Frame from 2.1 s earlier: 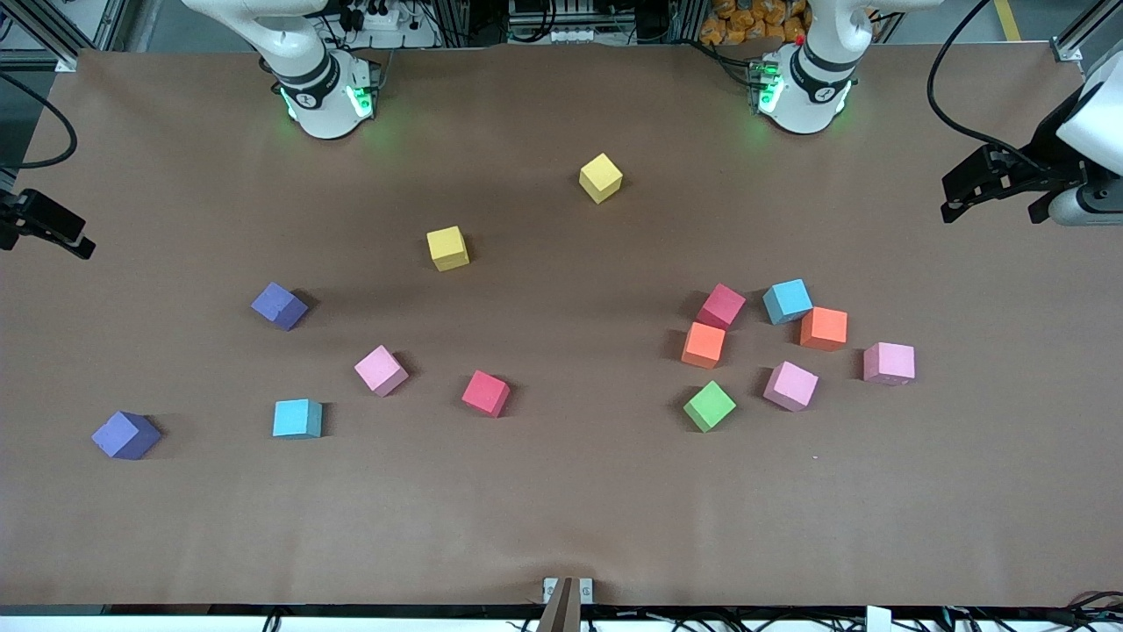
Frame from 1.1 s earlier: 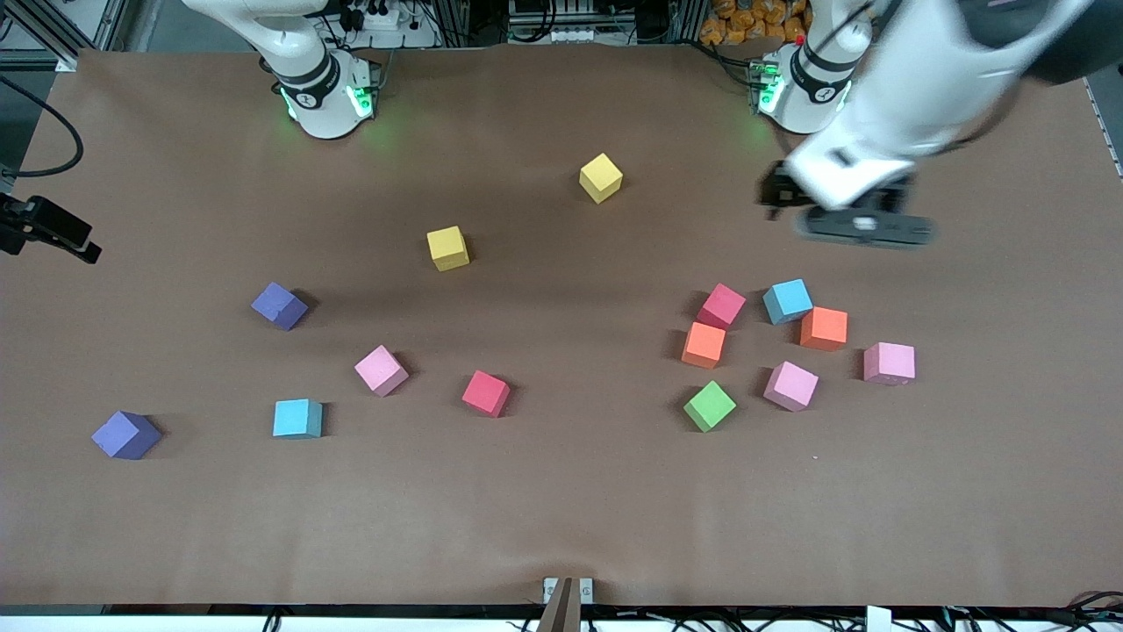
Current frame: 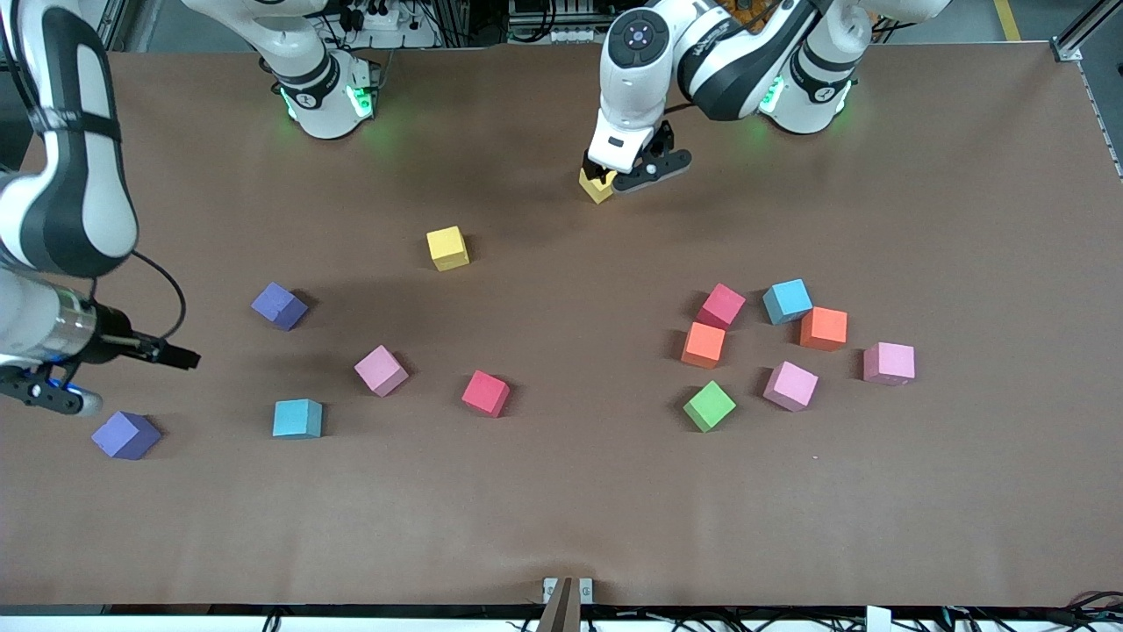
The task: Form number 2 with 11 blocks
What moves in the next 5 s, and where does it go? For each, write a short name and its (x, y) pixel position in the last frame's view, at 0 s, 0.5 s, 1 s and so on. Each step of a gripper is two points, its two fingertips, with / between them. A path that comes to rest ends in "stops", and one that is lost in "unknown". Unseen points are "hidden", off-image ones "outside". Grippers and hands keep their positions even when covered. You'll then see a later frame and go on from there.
robot's left gripper: (603, 180)/(648, 162) (594, 184)/(630, 159) (596, 182)/(631, 158) (587, 189)/(620, 165) (588, 190)/(621, 165) (589, 192)/(620, 166) (587, 191)/(619, 166) (581, 182)/(614, 158) (579, 182)/(611, 159) (582, 182)/(608, 164) (578, 181)/(603, 175)
robot's right gripper: (143, 344)/(194, 361) (173, 384)/(222, 398) (232, 421)/(283, 429) (245, 423)/(294, 429) (255, 429)/(304, 430) (256, 429)/(305, 428) (262, 427)/(310, 426) (270, 423)/(317, 422) (279, 421)/(316, 421) stops

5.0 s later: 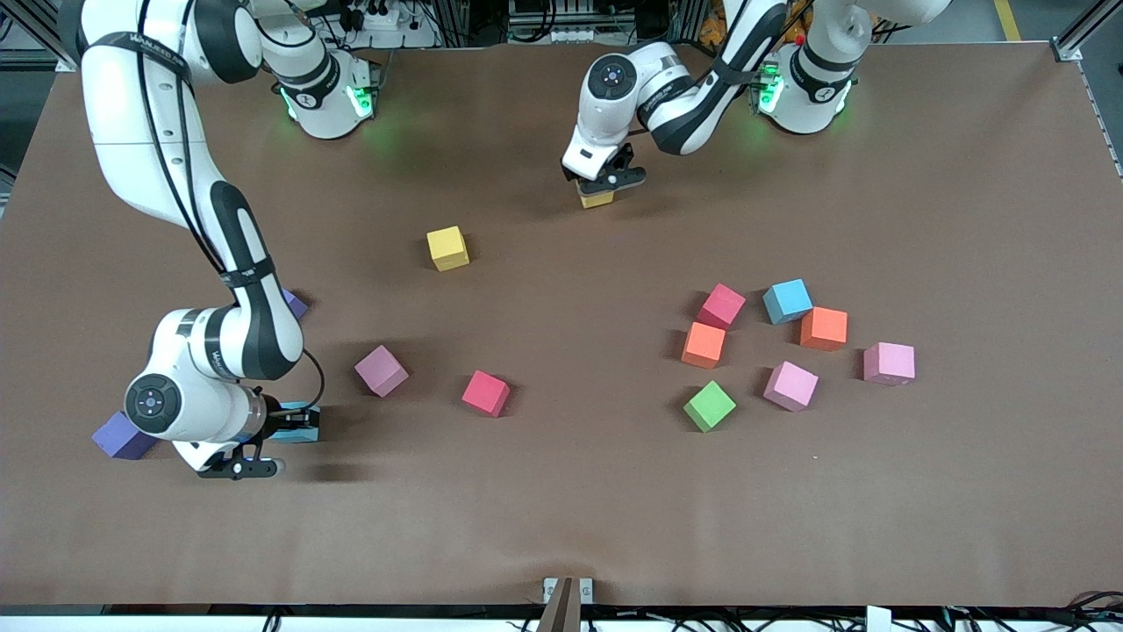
light blue block: (295, 421) (283, 425) (282, 410) (305, 384) (323, 358) (335, 336) (352, 312) (409, 280) (463, 248) (492, 214) (508, 194)
robot's left gripper: (578, 181)/(603, 175) (566, 169)/(590, 165) (566, 172)/(591, 170) (565, 170)/(590, 168) (562, 171)/(587, 170) (555, 174)/(591, 173) (543, 165)/(588, 164) (594, 215)/(643, 208) (680, 286)/(733, 290) (678, 306)/(730, 313) (673, 315)/(722, 326)
robot's right gripper: (281, 423)/(310, 423) (270, 424)/(299, 426) (270, 408)/(300, 410) (296, 383)/(327, 384) (303, 361)/(335, 358) (310, 337)/(342, 330) (333, 313)/(364, 302) (383, 287)/(412, 273) (447, 252)/(471, 233) (475, 223)/(493, 201) (497, 200)/(510, 179)

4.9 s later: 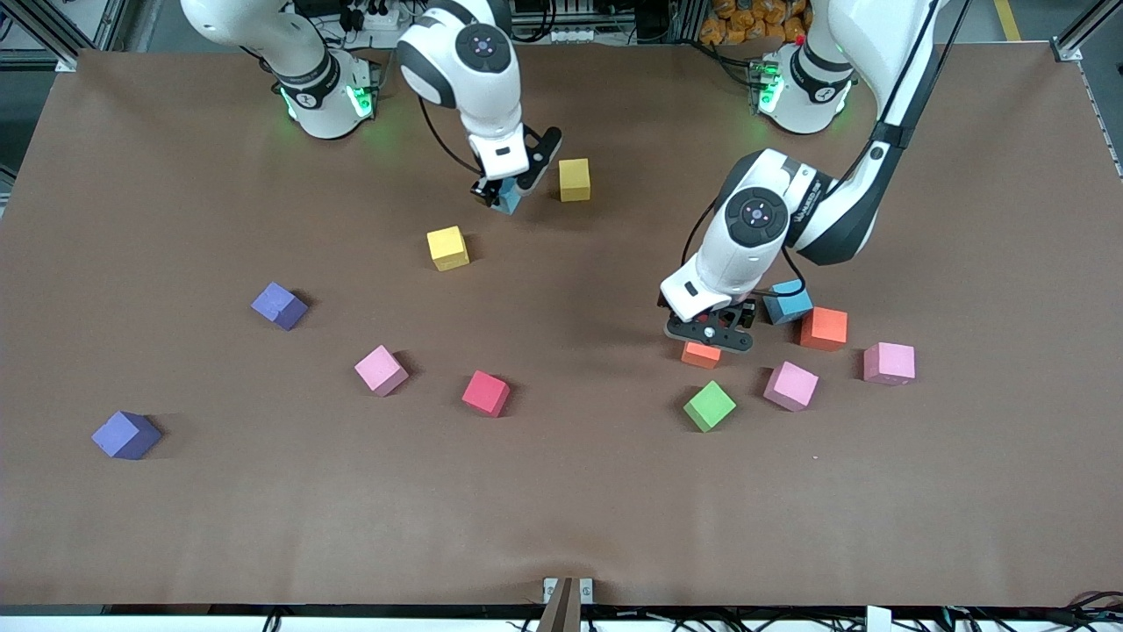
light blue block: (505, 195) (521, 190) (529, 187) (536, 187) (540, 186) stops
orange block: (704, 344) (704, 344) (704, 344) (704, 344) (704, 344) (704, 344) (704, 344) (704, 344) (702, 339) (692, 315) (687, 281)
robot's left gripper: (673, 314)/(722, 326) (680, 323)/(729, 332) (682, 328)/(730, 337) (679, 331)/(726, 340) (679, 330)/(725, 341) (679, 330)/(725, 341) (680, 330)/(723, 341) (687, 334)/(714, 340) (687, 326)/(714, 332) (678, 302)/(705, 308) (678, 268)/(704, 277)
robot's right gripper: (493, 203)/(506, 182) (514, 199)/(523, 179) (523, 197)/(530, 177) (535, 199)/(541, 179) (537, 198)/(541, 178) (540, 195)/(544, 175) (544, 197)/(548, 176) (544, 200)/(550, 171) (544, 200)/(551, 166) (541, 191)/(549, 156) (519, 186)/(531, 150)

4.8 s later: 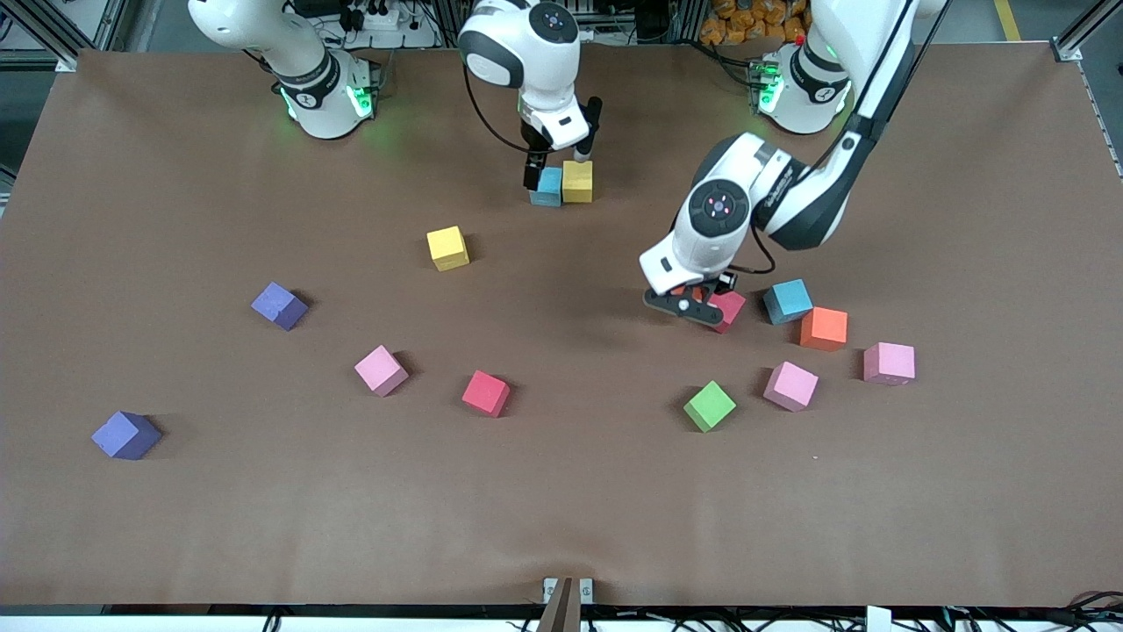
orange block: (686, 293) (688, 262) (666, 236) (645, 221) (631, 210) (619, 200) (618, 196) (616, 192) (614, 183) stops
robot's left gripper: (673, 282)/(699, 290) (687, 247)/(712, 258) (659, 213)/(679, 228) (643, 203)/(658, 221) (631, 192)/(644, 212) (624, 182)/(632, 204) (625, 182)/(630, 204) (622, 176)/(625, 198) (620, 170)/(622, 191) stops
robot's right gripper: (532, 188)/(542, 152) (484, 187)/(502, 150) (402, 208)/(437, 172) (294, 247)/(344, 220) (265, 285)/(319, 265) (275, 327)/(329, 308) (300, 349)/(351, 327) (318, 352)/(364, 325) (333, 355)/(375, 325) (336, 368)/(378, 340) (336, 370)/(378, 343)

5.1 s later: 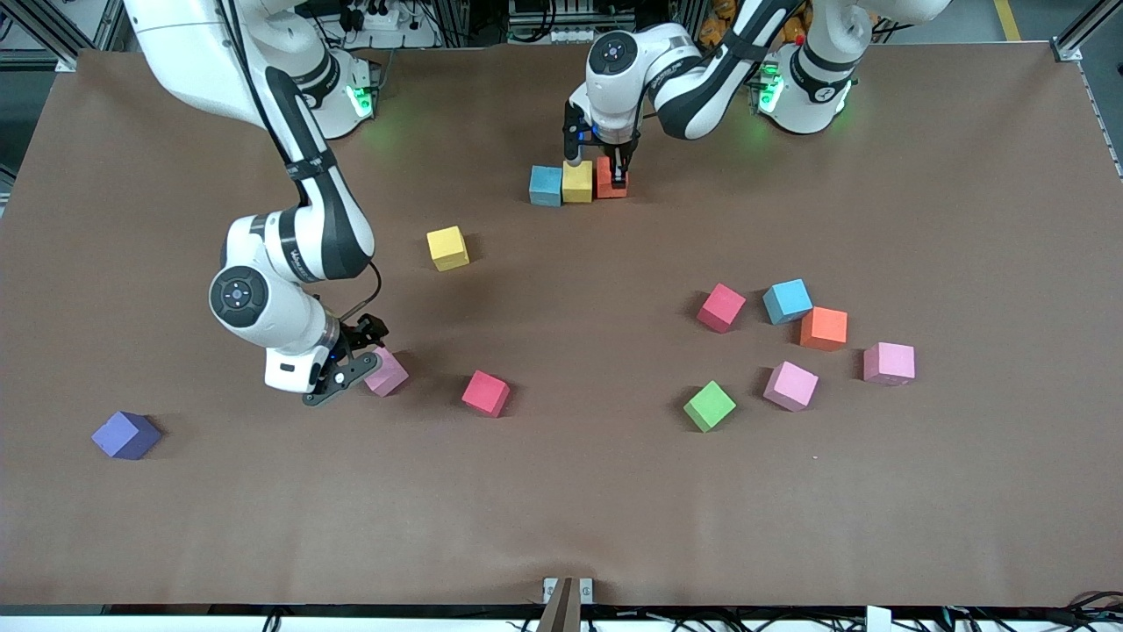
pink block: (381, 369) (381, 369) (381, 369) (381, 369) (381, 369) (381, 369) (381, 369) (382, 370) (384, 372) (397, 366) (424, 350)
robot's left gripper: (618, 163)/(618, 185) (617, 163)/(617, 185) (615, 164)/(615, 186) (613, 164)/(613, 186) (611, 165)/(611, 187) (610, 161)/(610, 191) (609, 158)/(610, 196) (633, 160)/(642, 200) (691, 213)/(723, 254) (738, 263)/(778, 300) (719, 271)/(765, 297)
robot's right gripper: (336, 371)/(378, 344) (342, 380)/(384, 352) (349, 380)/(390, 352) (354, 382)/(394, 354) (356, 382)/(396, 355) (355, 382)/(394, 355) (356, 384)/(395, 357) (365, 383)/(394, 363) (369, 384)/(394, 366) (378, 380)/(407, 366) (407, 352)/(438, 343)

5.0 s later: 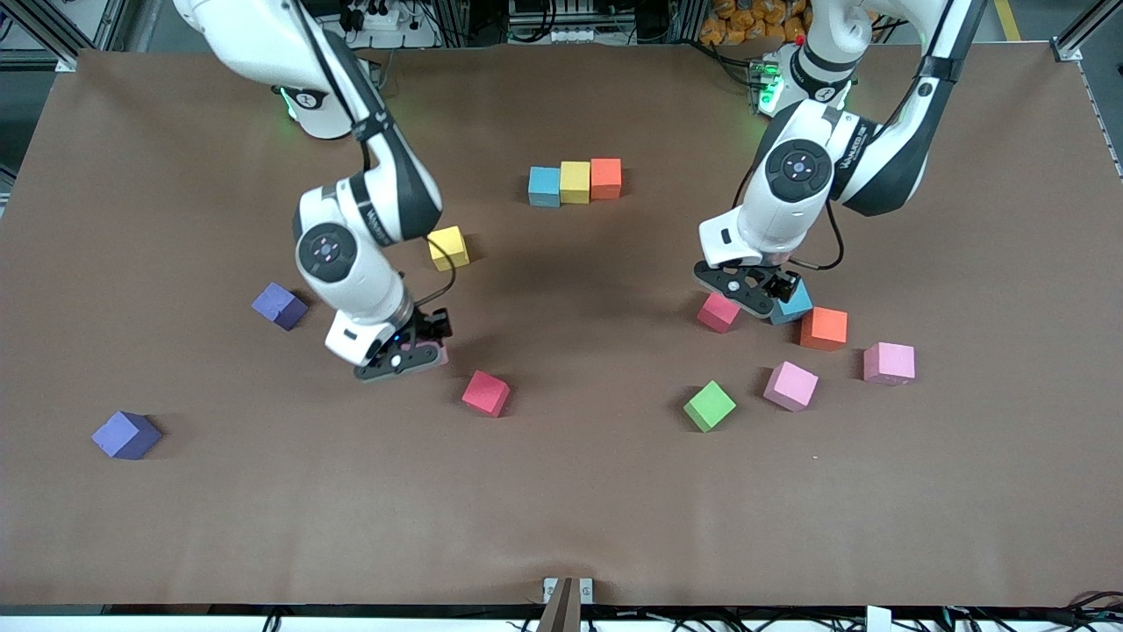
pink block: (425, 349) (468, 303) (522, 256) (548, 243) (573, 230) (594, 220) (606, 212) stops
crimson block: (721, 307) (721, 307) (721, 307) (719, 308) (717, 309) (715, 313) (714, 324) (719, 335) (734, 342) stops
robot's left gripper: (719, 271)/(764, 296) (709, 283)/(754, 305) (704, 287)/(746, 309) (702, 286)/(743, 308) (703, 289)/(738, 308) (705, 297)/(731, 311) (706, 305)/(733, 320) (712, 314)/(741, 332) (732, 321)/(758, 343) (727, 320)/(752, 343) (725, 321)/(748, 345)
robot's right gripper: (407, 351)/(439, 343) (450, 305)/(481, 297) (505, 256)/(535, 247) (533, 229)/(563, 222) (560, 222)/(589, 217) (582, 222)/(610, 218) (592, 210)/(620, 207) (592, 207)/(619, 204) (592, 204)/(618, 201) (589, 203)/(621, 199) (587, 204)/(629, 199)

